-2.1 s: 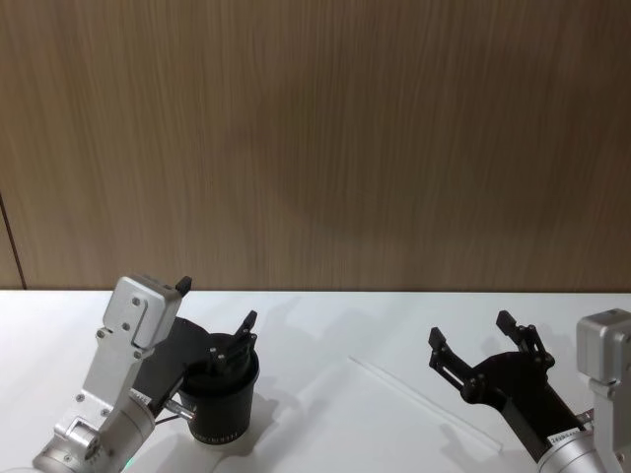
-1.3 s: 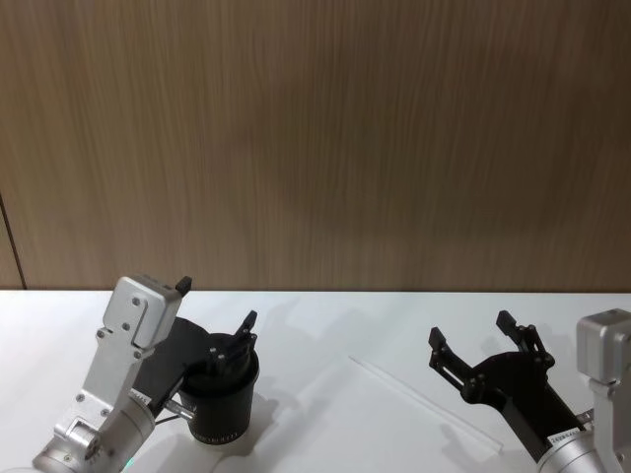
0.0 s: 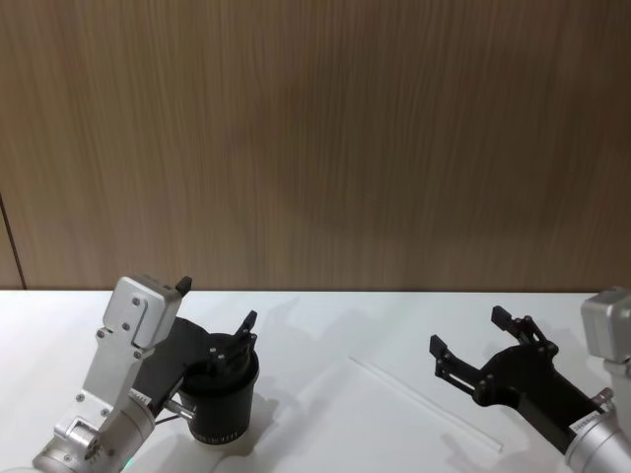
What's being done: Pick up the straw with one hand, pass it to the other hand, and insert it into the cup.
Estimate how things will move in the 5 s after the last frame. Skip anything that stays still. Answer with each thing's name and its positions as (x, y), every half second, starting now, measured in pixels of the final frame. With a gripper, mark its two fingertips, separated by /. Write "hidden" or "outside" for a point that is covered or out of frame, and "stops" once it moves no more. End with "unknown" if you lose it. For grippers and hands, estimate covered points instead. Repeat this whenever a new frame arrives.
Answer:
white straw: (426, 403) (426, 403) (426, 403) (426, 403) (426, 403) (426, 403) (426, 400) (426, 397) (418, 369) (406, 324) (386, 273)
robot's right gripper: (436, 339)/(496, 310) (446, 362)/(499, 329) (445, 385)/(492, 353) (449, 404)/(493, 370) (455, 416)/(498, 381) (455, 424)/(497, 388) (460, 421)/(486, 398) (467, 419)/(474, 413) (465, 416)/(467, 415) (456, 373)/(458, 372) (433, 320)/(434, 319)

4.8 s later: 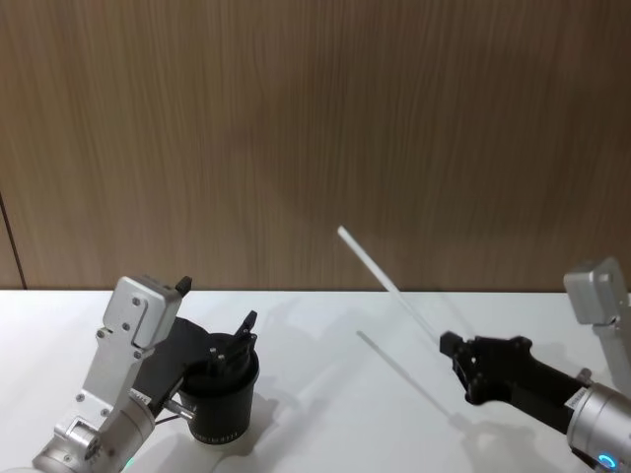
white straw: (398, 297) (368, 237) (346, 202) (317, 189) (291, 185) (284, 184) stops
robot's left gripper: (189, 279)/(251, 313) (189, 279)/(251, 313) (189, 279)/(251, 313) (189, 279)/(251, 313) (189, 279)/(251, 313) (192, 259)/(255, 294) (194, 225)/(258, 264) (193, 218)/(253, 261) (193, 215)/(247, 257) (195, 205)/(241, 240) (213, 199)/(251, 228)
robot's right gripper: (443, 337)/(445, 335) (412, 295)/(414, 294) (387, 274)/(389, 273) (359, 266)/(361, 265) (333, 262)/(335, 261) (326, 260)/(328, 259) stops

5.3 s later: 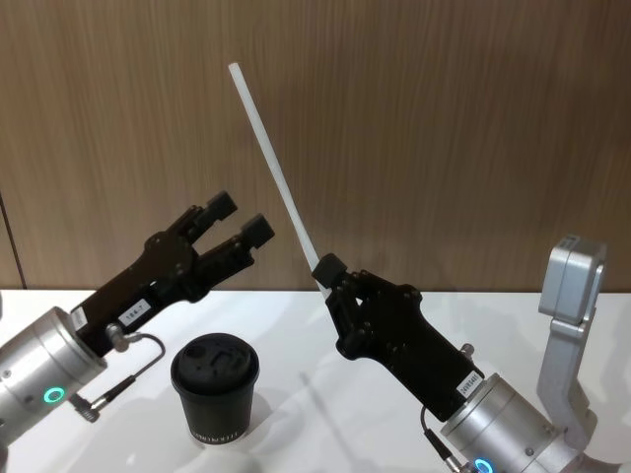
white straw: (281, 185) (281, 185) (281, 185) (281, 185) (281, 186) (280, 187) (272, 188) (269, 191) (261, 197) (232, 216) (198, 236)
robot's left gripper: (230, 195)/(266, 219) (257, 183)/(291, 202) (275, 171)/(308, 184) (283, 162)/(314, 172) (292, 158)/(308, 165) (290, 162)/(295, 164) (284, 165)/(286, 166) (281, 167)/(282, 167) (275, 175)/(277, 176) (251, 194)/(253, 195) (211, 216)/(213, 217)
robot's right gripper: (324, 260)/(326, 259) (324, 260)/(326, 259) (324, 260)/(326, 259) (324, 260)/(326, 259) (324, 260)/(326, 259) (324, 260)/(326, 259) (323, 260)/(326, 258) (307, 261)/(332, 249) (294, 268)/(344, 243) stops

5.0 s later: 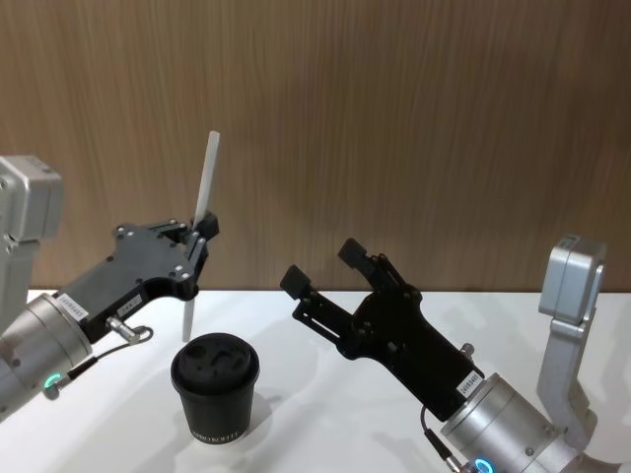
white straw: (198, 236) (184, 243) (182, 247) (187, 250) (191, 253) (194, 260) (196, 269) (197, 279) (193, 308) (188, 342) (191, 346)
robot's left gripper: (211, 216)/(213, 217) (196, 222)/(198, 223) (193, 226)/(196, 227) (201, 233)/(203, 234) (202, 230)/(204, 231) (209, 235)/(211, 236) (213, 241)/(215, 243) (209, 254)/(211, 256) (201, 262)/(215, 270) (181, 252)/(222, 274) (154, 244)/(214, 280)

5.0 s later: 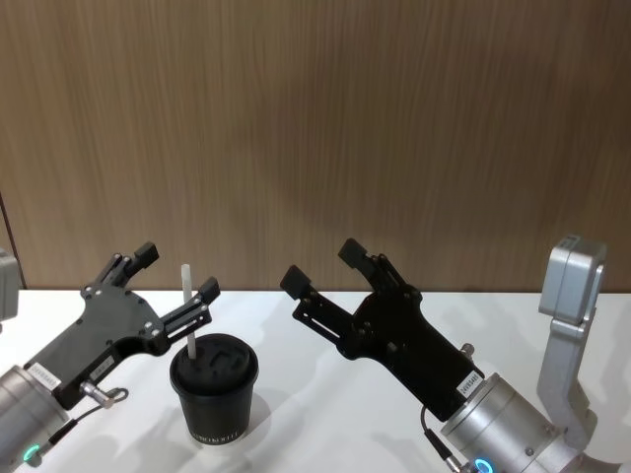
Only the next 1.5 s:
robot's left gripper: (154, 244)/(214, 280) (159, 265)/(220, 307) (172, 285)/(232, 331) (175, 290)/(235, 337)

